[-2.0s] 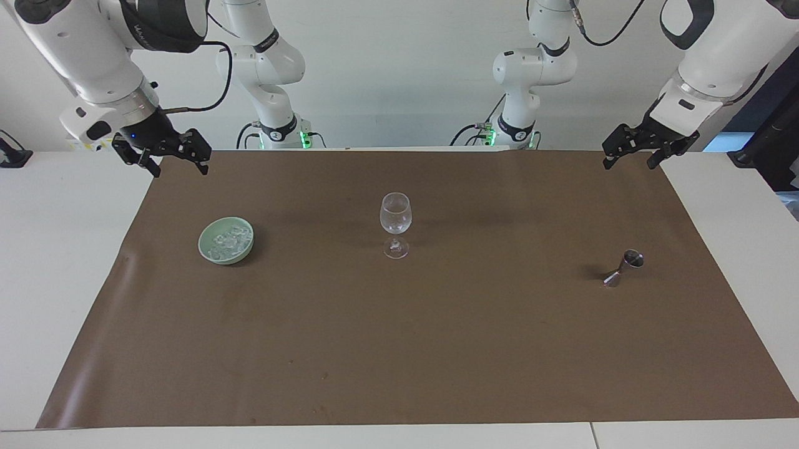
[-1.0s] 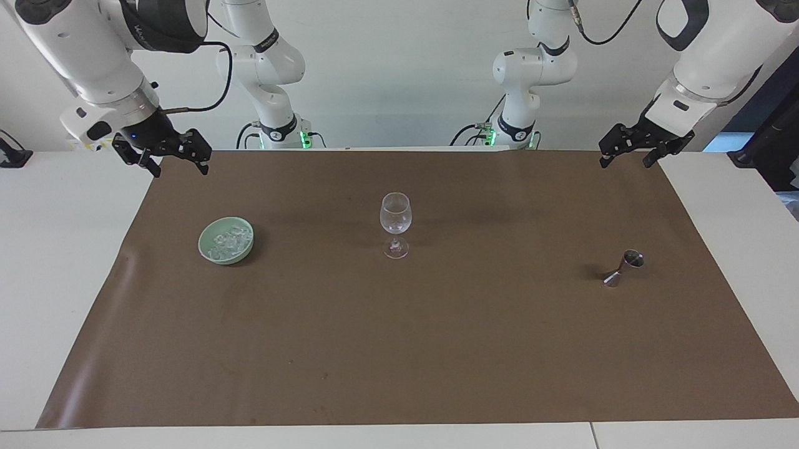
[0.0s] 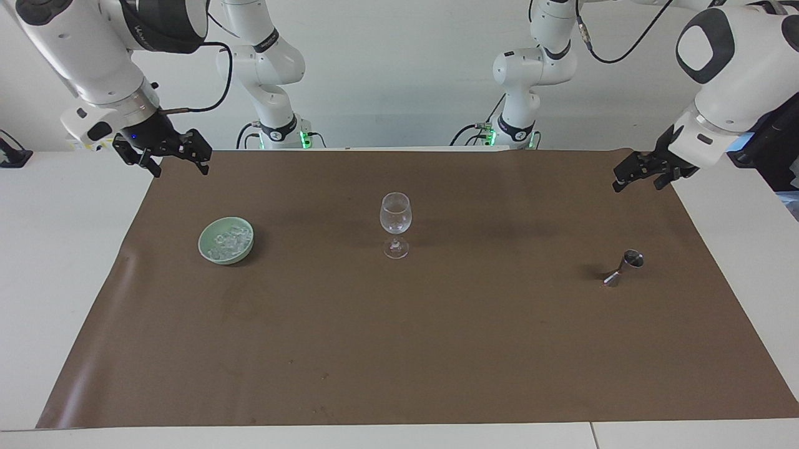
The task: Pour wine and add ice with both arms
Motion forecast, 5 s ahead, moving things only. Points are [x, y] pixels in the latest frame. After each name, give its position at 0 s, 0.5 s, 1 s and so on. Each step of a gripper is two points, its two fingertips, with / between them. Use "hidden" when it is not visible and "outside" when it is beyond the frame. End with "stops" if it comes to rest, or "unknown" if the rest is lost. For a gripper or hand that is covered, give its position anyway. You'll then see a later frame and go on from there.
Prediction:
robot's left gripper: [618, 189]/[657, 186] [628, 242]/[666, 238] [648, 261]/[678, 251] [649, 293]/[663, 269] [676, 299]/[668, 267] [675, 289]/[657, 258] [661, 270]/[640, 241] [663, 275]/[639, 247] [663, 276]/[637, 248] [648, 278]/[619, 253] [638, 272]/[608, 250]

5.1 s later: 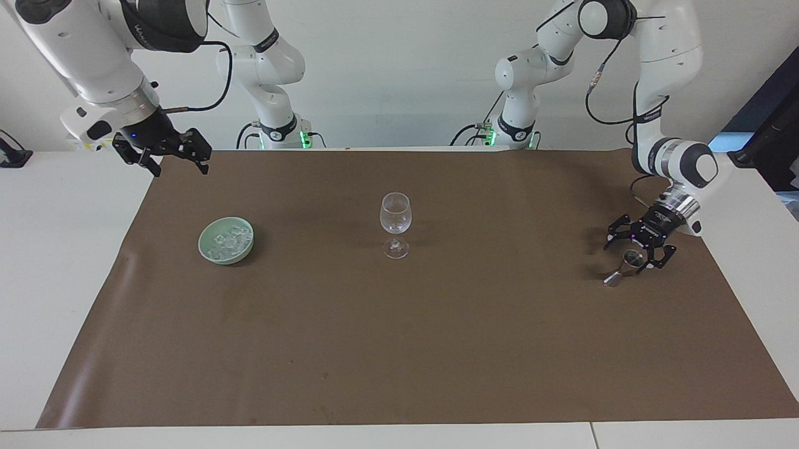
steel jigger: [623, 268] [623, 268] [623, 268] [624, 269] [627, 269] [630, 267] [613, 257] [569, 242] [521, 230] [470, 221] [438, 213]
robot's left gripper: [637, 272]/[607, 250] [635, 281]/[603, 259] [638, 282]/[606, 261] [635, 282]/[608, 265] [626, 280]/[618, 275] [633, 279]/[625, 274] [617, 275]/[608, 270] [572, 258]/[563, 252] [520, 242]/[513, 235] [469, 234]/[463, 228] [436, 225]/[431, 219]

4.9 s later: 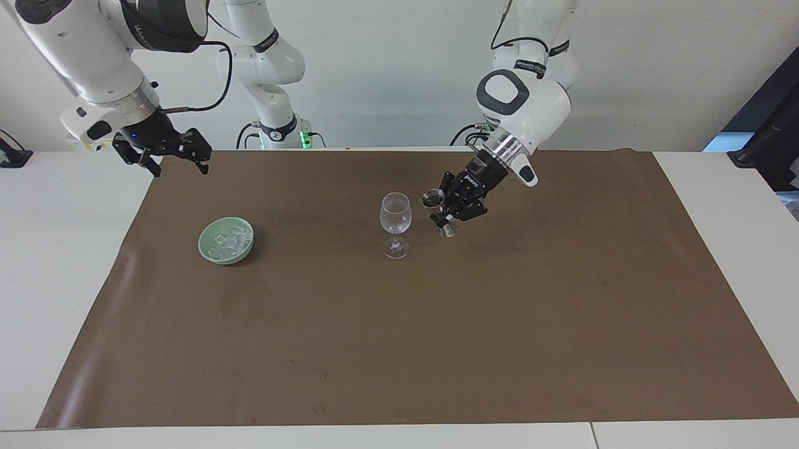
steel jigger: [439, 213] [428, 213] stops
robot's left gripper: [440, 226]/[435, 220] [425, 224]/[422, 219] [423, 225]/[420, 221] [421, 223]/[419, 221] [420, 222]/[419, 220] [419, 221]/[419, 219] [419, 221]/[420, 220] [419, 222]/[420, 222] stops

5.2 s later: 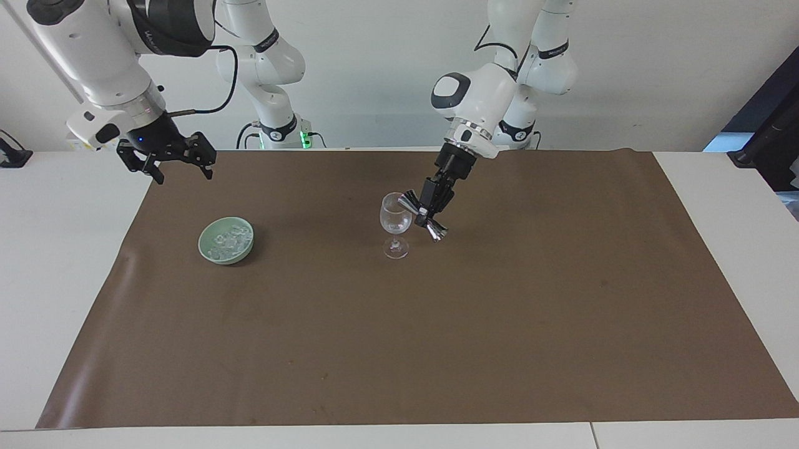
steel jigger: [422, 216] [417, 213] [417, 213] [417, 214] [423, 218] [468, 227] [551, 234] [604, 246] [632, 262] [638, 267] [631, 271]
robot's left gripper: [419, 225]/[422, 226] [414, 222]/[418, 223] [413, 221]/[417, 223] [413, 222]/[417, 224] [415, 226]/[416, 226] [458, 238]/[456, 234] [554, 245]/[548, 239] [608, 259]/[600, 254] [634, 277]/[624, 273] [642, 281]/[633, 278] [632, 282]/[624, 279]
robot's right gripper: [163, 181]/[208, 177] [192, 224]/[233, 215] [212, 243]/[243, 234] [214, 245]/[239, 238] [213, 247]/[238, 240] [217, 249]/[241, 241] [219, 249]/[241, 242] [223, 248]/[237, 244] [226, 248]/[235, 245] [226, 247]/[235, 244] [219, 244]/[228, 241]

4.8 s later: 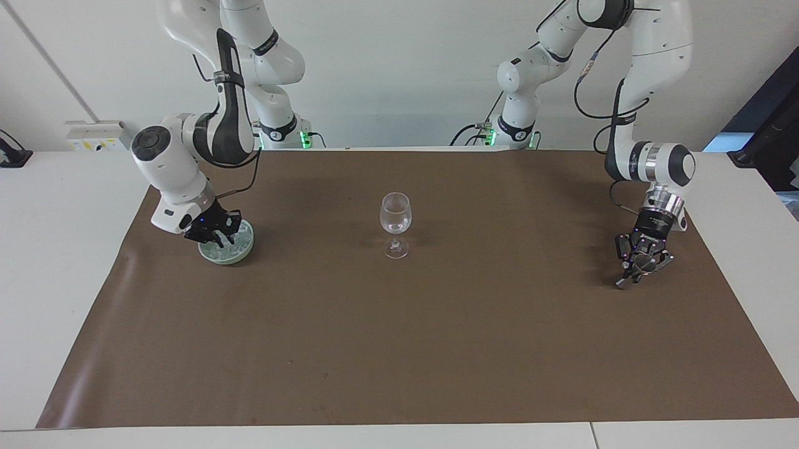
clear ice cube: [226, 242] [229, 229] [295, 207] [376, 189] [394, 199] [395, 198] [395, 203] [396, 223] stops
robot's left gripper: [637, 282]/[628, 279] [630, 282]/[622, 278] [632, 273]/[610, 263] [645, 266]/[609, 251] [659, 253]/[628, 235] [689, 251]/[670, 230] [672, 244]/[677, 224] [612, 230]/[635, 215] [602, 201]/[638, 195] [615, 179]/[654, 177] [610, 179]/[649, 177]
robot's right gripper: [222, 245]/[230, 242] [225, 232]/[234, 229] [289, 212]/[300, 210] [376, 191]/[386, 190] [390, 207]/[400, 207] [390, 205]/[400, 205] [389, 205]/[400, 204] [388, 203]/[402, 202] [349, 198]/[370, 197] [263, 187]/[293, 186] [194, 180]/[229, 178]

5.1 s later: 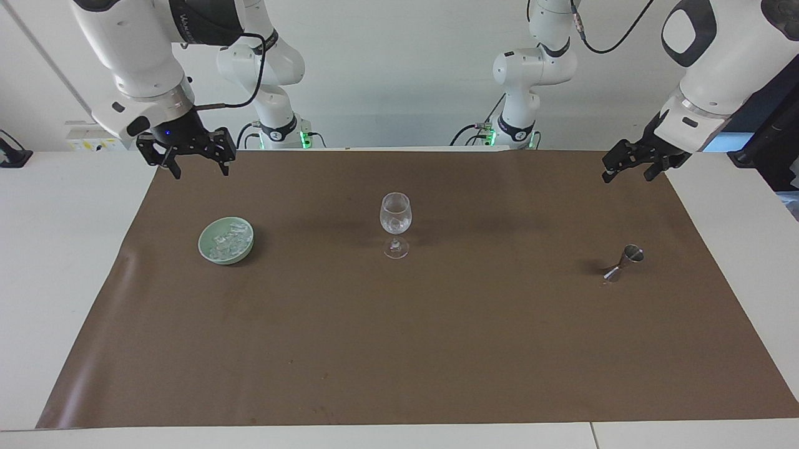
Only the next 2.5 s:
robot's right gripper: [180, 174]/[224, 172] [169, 162]/[217, 160] [171, 164]/[219, 162] [168, 166]/[215, 164] [164, 166]/[212, 164] [161, 166]/[208, 164]

